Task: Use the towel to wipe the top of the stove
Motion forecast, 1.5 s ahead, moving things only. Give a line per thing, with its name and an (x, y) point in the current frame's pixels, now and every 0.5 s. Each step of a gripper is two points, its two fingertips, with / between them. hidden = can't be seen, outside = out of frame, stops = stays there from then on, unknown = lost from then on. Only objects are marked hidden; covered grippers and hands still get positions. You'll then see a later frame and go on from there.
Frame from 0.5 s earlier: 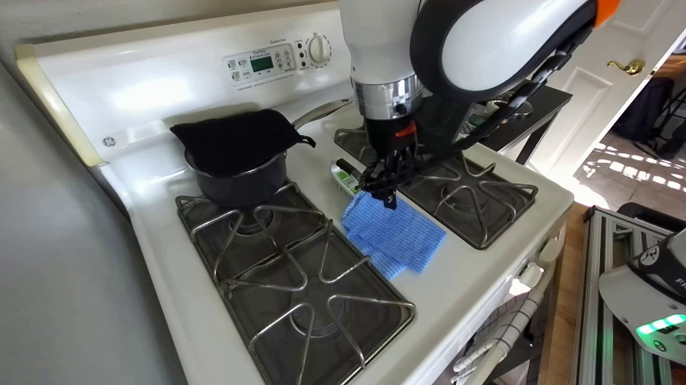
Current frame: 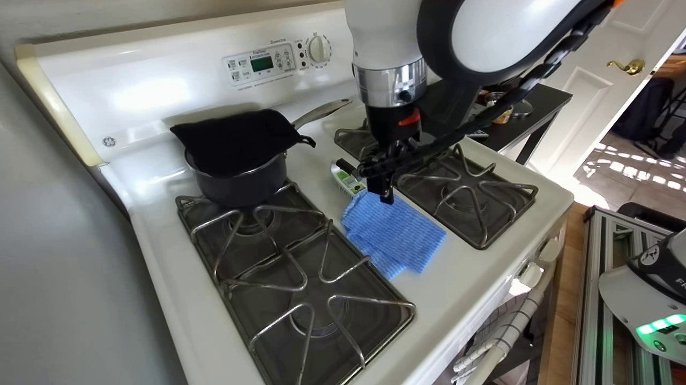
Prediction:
gripper: (408, 167)/(389, 200) (417, 117)/(395, 152) (423, 42)/(395, 84) (422, 41)/(394, 83)

